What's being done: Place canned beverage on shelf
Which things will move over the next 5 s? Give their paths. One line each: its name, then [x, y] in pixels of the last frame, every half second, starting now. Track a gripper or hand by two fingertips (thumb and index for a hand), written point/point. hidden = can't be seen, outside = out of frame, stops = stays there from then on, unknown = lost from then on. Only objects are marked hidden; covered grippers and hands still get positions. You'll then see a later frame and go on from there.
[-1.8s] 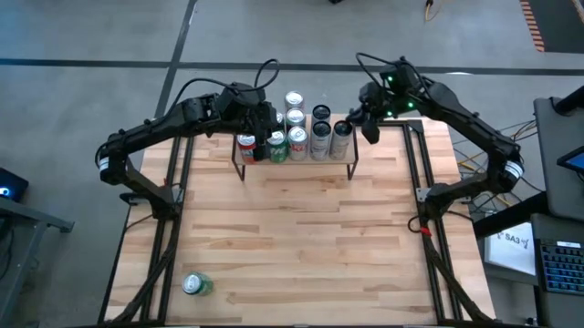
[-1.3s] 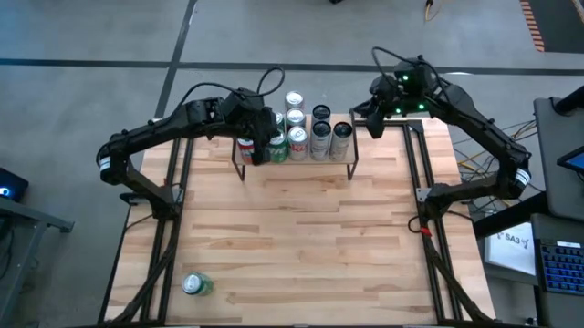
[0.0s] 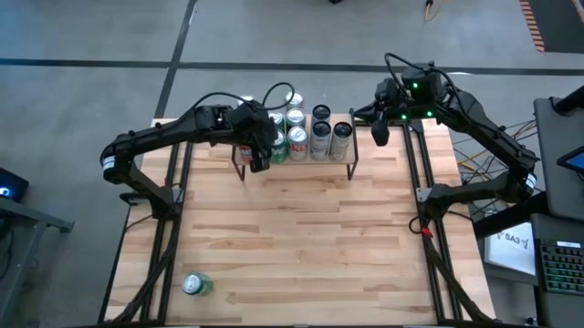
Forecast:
robot's left gripper: [273, 142]/[273, 142] [270, 136]/[270, 136] [277, 155]/[277, 155] [277, 149]/[277, 149] [273, 149]/[273, 149] [272, 152]/[272, 152] [268, 174]/[268, 174] [234, 243]/[234, 243] [210, 271]/[210, 272] [184, 278]/[195, 290] [189, 273]/[205, 292]
robot's right gripper: [353, 114]/[353, 114] [353, 114]/[353, 114] [353, 115]/[353, 115] [354, 116]/[354, 116] [354, 117]/[354, 117] [355, 124]/[355, 124] [349, 161]/[349, 161] [346, 185]/[346, 185] [344, 200]/[344, 200] [345, 209]/[345, 209] [344, 209]/[344, 209]

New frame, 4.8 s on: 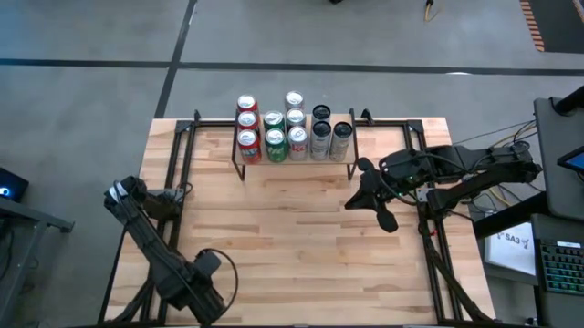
green soda can: hidden hidden hidden hidden hidden hidden [236, 271] [272, 202] [267, 119] [259, 75] [260, 74]
robot's left gripper: [185, 278]/[201, 296] [187, 271]/[203, 289] [184, 272]/[201, 289] [184, 271]/[201, 287] [187, 275]/[203, 291] [187, 278]/[201, 293] [222, 263]/[235, 281] [256, 193]/[268, 214] [251, 110]/[264, 130] [241, 53]/[254, 70] [249, 64]/[258, 82]
robot's right gripper: [345, 209]/[345, 209] [340, 212]/[340, 212] [338, 214]/[338, 214] [338, 213]/[338, 213] [338, 213]/[338, 213] [338, 213]/[338, 213] [338, 213]/[338, 213] [340, 214]/[340, 214] [339, 214]/[339, 214] [335, 198]/[335, 198] [334, 183]/[334, 183]

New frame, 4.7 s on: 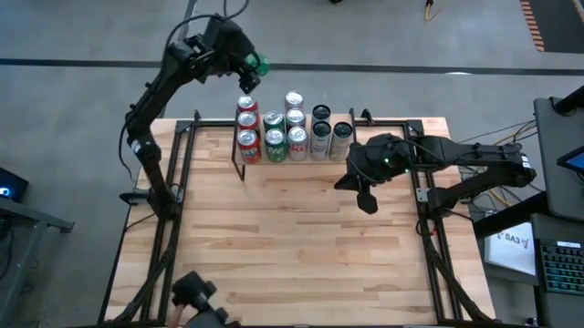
green soda can: [256, 66] [263, 79] [269, 92] [268, 85] [267, 81] [267, 151] [248, 203] [244, 211] stops
human hand: [194, 319]/[182, 303] [207, 321]/[196, 303] [220, 323]/[210, 303] [217, 324]/[206, 309] [215, 325]/[203, 313] outside outside outside outside outside outside
robot's left gripper: [241, 53]/[254, 69] [252, 67]/[261, 84] [259, 74]/[266, 92] [258, 78]/[265, 96] [255, 62]/[264, 82] [265, 128]/[266, 151] [252, 189]/[254, 210] [240, 203]/[242, 221] [242, 200]/[244, 220] [252, 187]/[251, 209] [255, 138]/[265, 164]
robot's right gripper: [334, 189]/[334, 189] [334, 183]/[334, 183] [335, 184]/[335, 184] [336, 184]/[336, 184] [335, 179]/[335, 179] [335, 181]/[335, 181] [336, 189]/[336, 189] [334, 190]/[334, 190] [334, 189]/[334, 189] [327, 187]/[327, 187] [295, 167]/[295, 167]

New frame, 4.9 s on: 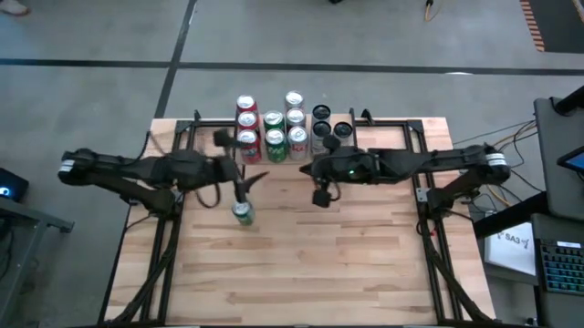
robot's left gripper: [263, 145]/[269, 171] [234, 131]/[248, 154] [223, 125]/[240, 148] [223, 125]/[240, 148] [223, 125]/[240, 148] [223, 125]/[240, 148] [222, 124]/[239, 146] [220, 123]/[237, 145] [201, 118]/[220, 138] [191, 117]/[210, 137] [191, 117]/[210, 137]
robot's right gripper: [300, 170]/[300, 170] [282, 165]/[282, 165] [278, 159]/[278, 159] [280, 154]/[280, 154] [279, 153]/[279, 153] [271, 162]/[271, 162] [274, 169]/[274, 169] [273, 163]/[273, 163] [274, 160]/[274, 160] [274, 155]/[274, 155] [275, 152]/[275, 152]

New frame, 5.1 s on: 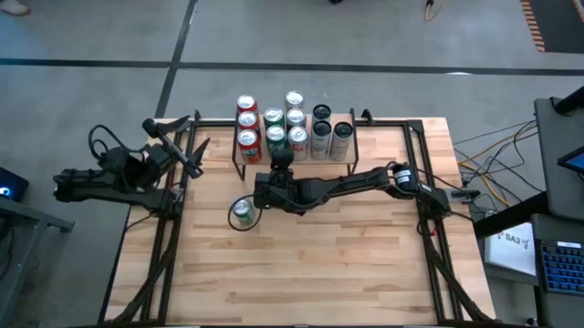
robot's left gripper: [191, 117]/[210, 137] [191, 117]/[210, 138] [192, 118]/[211, 138] [195, 119]/[212, 139] [196, 120]/[214, 141] [232, 129]/[244, 152] [270, 124]/[270, 125] [280, 136]/[280, 136] [275, 132]/[275, 132] stops
robot's right gripper: [275, 152]/[275, 152] [272, 153]/[272, 153] [262, 151]/[262, 151] [268, 125]/[268, 125] [271, 127]/[271, 127] [299, 104]/[299, 104] [323, 105]/[323, 105] [331, 105]/[331, 105] stops

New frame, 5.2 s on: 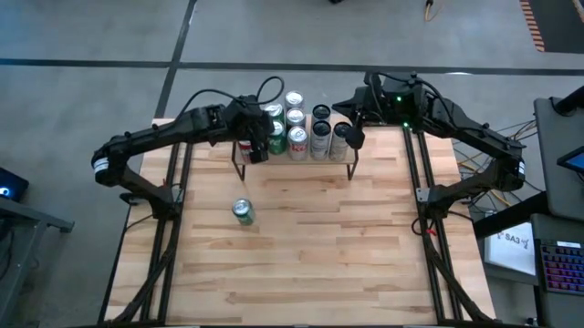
robot's right gripper: [332, 107]/[332, 107] [332, 107]/[332, 107] [331, 112]/[331, 112] [331, 110]/[331, 110] [331, 110]/[331, 110] [331, 111]/[331, 111] [331, 111]/[331, 111] [331, 112]/[331, 112] [332, 113]/[332, 113] [330, 117]/[330, 117] [326, 120]/[326, 120]

